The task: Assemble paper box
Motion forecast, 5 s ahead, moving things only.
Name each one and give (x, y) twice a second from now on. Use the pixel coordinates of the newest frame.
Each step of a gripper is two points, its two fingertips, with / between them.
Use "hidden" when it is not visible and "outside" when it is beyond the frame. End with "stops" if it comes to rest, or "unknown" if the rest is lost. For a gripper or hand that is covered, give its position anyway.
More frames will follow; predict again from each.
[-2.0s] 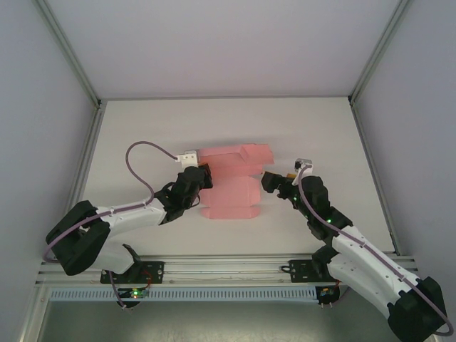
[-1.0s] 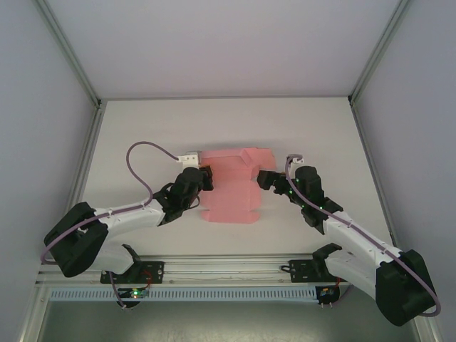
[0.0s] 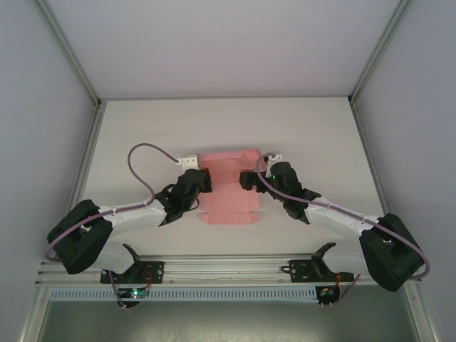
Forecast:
pink paper box: (230, 186) (229, 185) (225, 186) (225, 188) (224, 189) (223, 188) (226, 185) (231, 180) (233, 179) (234, 179) (240, 177)
robot's right gripper: (241, 172)/(262, 170) (252, 168)/(276, 164) (279, 146)/(300, 145) (262, 162)/(269, 157) (249, 176)/(254, 168) (240, 176)/(245, 168) (238, 166)/(246, 161) (243, 157)/(248, 156) (241, 156)/(248, 153) (244, 155)/(246, 154) (252, 145)/(252, 145)

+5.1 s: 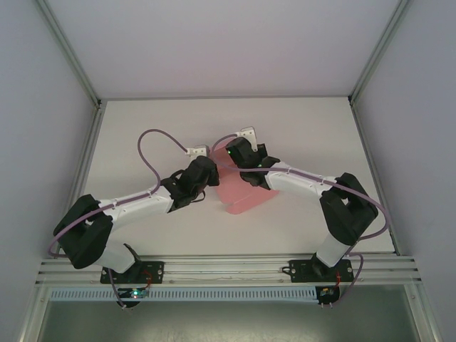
pink paper box: (242, 176) (239, 178) (236, 181) (218, 178) (196, 175) (190, 172) (208, 172) (208, 172) (208, 172) (208, 172) (217, 167)
robot's left gripper: (212, 166)/(213, 166) (211, 170)/(212, 170) (209, 169)/(210, 169) (214, 159)/(215, 159) (212, 136)/(212, 137) (215, 161)/(215, 162) (237, 165)/(228, 175) (239, 143)/(234, 170) (168, 153)/(197, 160) (140, 177)/(169, 173) (142, 179)/(171, 175)
robot's right gripper: (254, 146)/(254, 146) (243, 150)/(248, 148) (232, 155)/(253, 143) (264, 162)/(289, 154) (284, 170)/(310, 166) (290, 171)/(316, 169) (292, 172)/(318, 171) (286, 174)/(311, 174) (240, 174)/(256, 168) (225, 177)/(233, 172) (234, 174)/(236, 173)

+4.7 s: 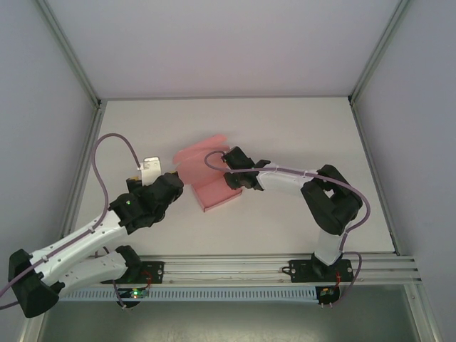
pink paper box: (208, 172) (222, 165) (234, 167) (234, 166) (234, 166) (235, 166) (236, 166) (235, 164) (236, 164) (237, 169) (239, 176)
robot's left gripper: (141, 178)/(170, 173) (144, 179)/(173, 175) (154, 174)/(182, 172) (169, 157)/(193, 157) (197, 142)/(214, 151) (209, 155)/(214, 159) (214, 155)/(215, 155) (217, 150)/(217, 150) (218, 149)/(218, 149) (217, 156)/(218, 156) (220, 170)/(220, 170)
robot's right gripper: (228, 177)/(234, 173) (242, 175)/(243, 175) (250, 182)/(254, 182) (246, 163)/(269, 159) (249, 151)/(267, 140) (252, 154)/(260, 149) (257, 150)/(257, 150) (256, 151)/(256, 151) (254, 155)/(255, 155) (253, 158)/(254, 158) (256, 173)/(257, 173)

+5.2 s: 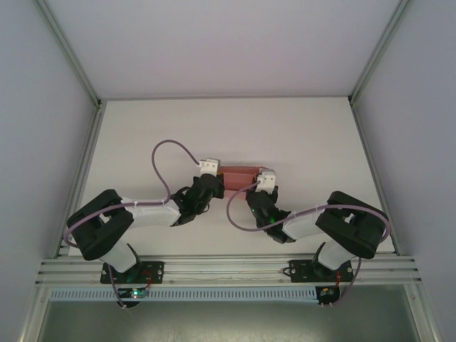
pink paper box: (239, 178) (242, 179) (238, 182) (235, 187) (234, 191) (233, 194) (233, 197) (232, 198) stops
robot's left gripper: (219, 174)/(221, 174) (208, 185)/(225, 189) (192, 178)/(218, 181) (195, 172)/(216, 163) (200, 188)/(216, 177) (208, 186)/(219, 179) (211, 186)/(221, 180) (213, 183)/(224, 177) (213, 183)/(225, 178) (213, 181)/(227, 177) (192, 176)/(216, 171)
robot's right gripper: (257, 175)/(258, 175) (259, 177)/(260, 177) (258, 177)/(258, 177) (248, 179)/(249, 178) (248, 184)/(250, 183) (246, 189)/(255, 186) (238, 194)/(262, 186) (252, 169)/(278, 163) (243, 168)/(265, 163) (249, 192)/(266, 189) (244, 190)/(258, 188)

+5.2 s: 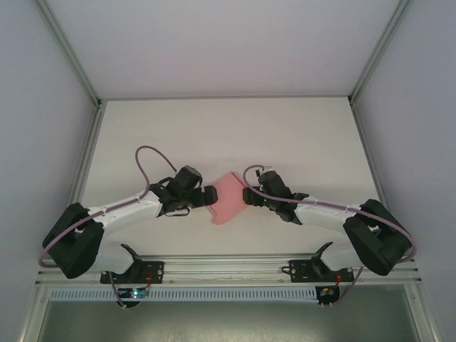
pink paper box: (229, 197) (230, 194) (232, 191) (233, 190) (233, 190) (233, 190) (239, 182) (244, 176) (243, 179) (242, 180) (241, 183)
robot's left gripper: (194, 200)/(215, 195) (210, 200)/(222, 196) (216, 192)/(220, 190) (215, 191)/(217, 191) (214, 193)/(214, 193) (216, 192)/(216, 192) (215, 165)/(233, 173) (226, 179)/(231, 206) (222, 174)/(225, 197) (227, 177)/(228, 189) (229, 180)/(230, 190)
robot's right gripper: (244, 191)/(258, 189) (248, 194)/(262, 192) (252, 195)/(266, 194) (254, 184)/(270, 184) (245, 189)/(256, 192) (242, 187)/(248, 189) (246, 181)/(251, 184) (252, 174)/(256, 180) (252, 177)/(255, 184) (251, 177)/(254, 185) (252, 166)/(257, 183)

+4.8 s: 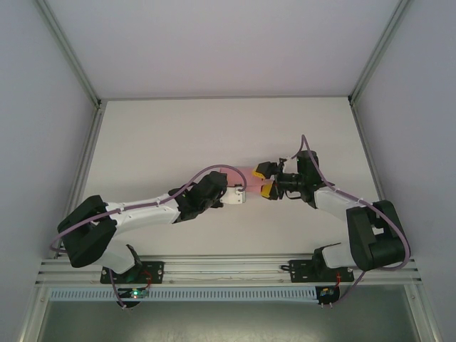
robot's left gripper: (228, 179)/(229, 189) (229, 182)/(230, 193) (217, 186)/(218, 196) (221, 184)/(222, 194) (222, 181)/(223, 192) (222, 182)/(223, 193) (222, 182)/(223, 192) (222, 181)/(222, 192) (222, 181)/(222, 191) (224, 178)/(224, 188) (223, 177)/(224, 187)
robot's right gripper: (251, 172)/(254, 186) (266, 159)/(278, 168) (270, 163)/(286, 162) (251, 177)/(265, 169) (252, 174)/(262, 166) (254, 171)/(259, 168) (259, 173)/(263, 171) (258, 172)/(261, 170) (257, 171)/(259, 170) (257, 168)/(258, 168) (256, 165)/(256, 165)

